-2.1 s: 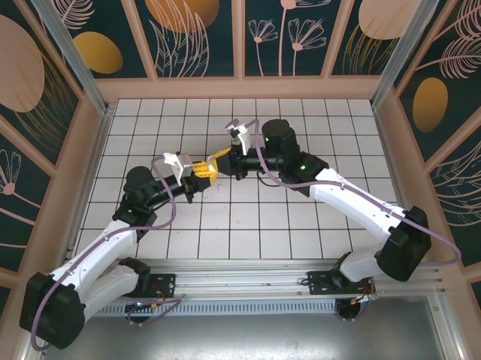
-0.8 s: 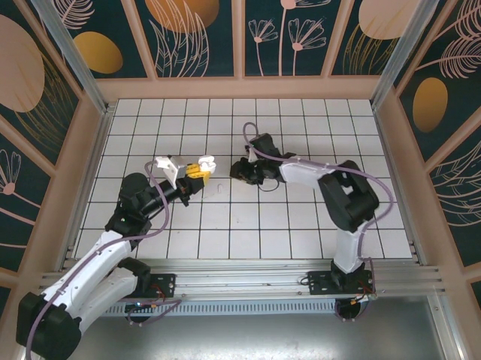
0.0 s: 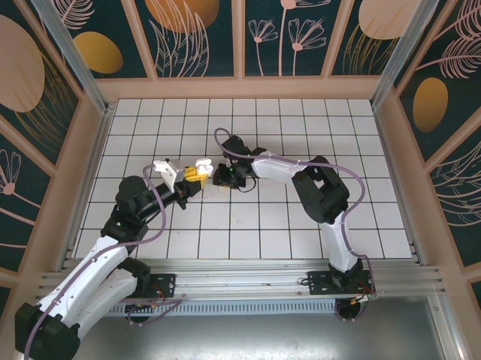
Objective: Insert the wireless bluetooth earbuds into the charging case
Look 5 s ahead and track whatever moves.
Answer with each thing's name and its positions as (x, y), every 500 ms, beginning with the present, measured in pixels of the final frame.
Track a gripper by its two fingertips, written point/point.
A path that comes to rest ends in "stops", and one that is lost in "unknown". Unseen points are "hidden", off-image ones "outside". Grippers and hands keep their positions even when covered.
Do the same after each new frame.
white charging case: (204, 167) (203, 167) (203, 167) (203, 167) (204, 166) (212, 163) (223, 157) (230, 150) (232, 147) stops
robot's left gripper: (202, 172)/(204, 174) (201, 172)/(203, 174) (201, 172)/(203, 174) (201, 171)/(203, 173) (202, 171)/(204, 173) (208, 168)/(210, 170) (220, 161)/(222, 163) (229, 153)/(231, 154) stops
robot's right gripper: (217, 184)/(223, 185) (218, 184)/(225, 186) (217, 185)/(223, 186) (218, 185)/(223, 185) (223, 177)/(227, 178) (236, 158)/(240, 159) (250, 144)/(254, 145) (254, 131)/(258, 132) (243, 130)/(247, 130) (238, 135)/(242, 135) (235, 139)/(239, 140)

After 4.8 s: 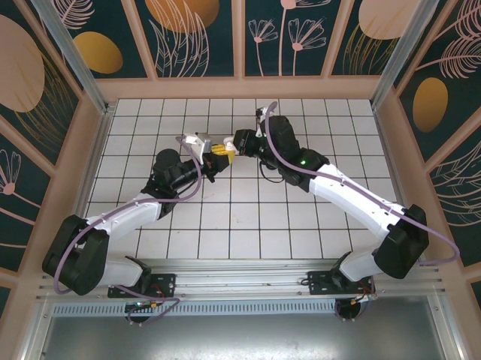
white charging case: (232, 146) (232, 146) (233, 147) (243, 151) (247, 156) (246, 160) (245, 154) (244, 146) stops
white earbud: hidden hidden (238, 146) (247, 151) (250, 156) hidden hidden hidden hidden hidden hidden
robot's left gripper: (230, 149)/(232, 151) (230, 150)/(232, 152) (231, 151)/(233, 153) (240, 157)/(241, 160) (244, 159)/(245, 161) (243, 160)/(244, 163) (243, 159)/(244, 161) (243, 148)/(244, 149) stops
robot's right gripper: (236, 136)/(240, 136) (233, 141)/(239, 142) (239, 135)/(248, 136) (253, 133)/(259, 135) (248, 144)/(251, 145) (245, 148)/(247, 149) (250, 150)/(256, 150) (261, 153)/(268, 152) (255, 155)/(259, 154) (252, 152)/(255, 151) (249, 152)/(250, 151)

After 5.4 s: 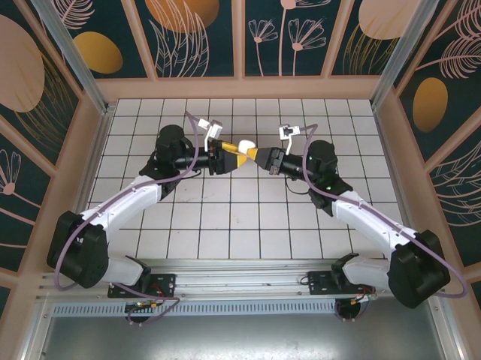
white charging case: (247, 148) (250, 154) (241, 184) (239, 193) stops
robot's left gripper: (242, 151)/(245, 157) (218, 137)/(231, 143) (197, 148)/(215, 152) (195, 150)/(213, 155) (191, 147)/(212, 153) (157, 105)/(186, 107) (132, 131)/(161, 128) (129, 170)/(157, 165) (131, 163)/(159, 159) (129, 167)/(156, 163) (128, 168)/(155, 163)
robot's right gripper: (250, 151)/(251, 151) (254, 156)/(255, 156) (244, 186)/(246, 186) (241, 192)/(244, 193) (243, 179)/(255, 181) (291, 116)/(320, 120) (340, 148)/(366, 158) (331, 163)/(357, 170) (328, 160)/(354, 166) (324, 161)/(349, 164) (324, 160)/(349, 164)

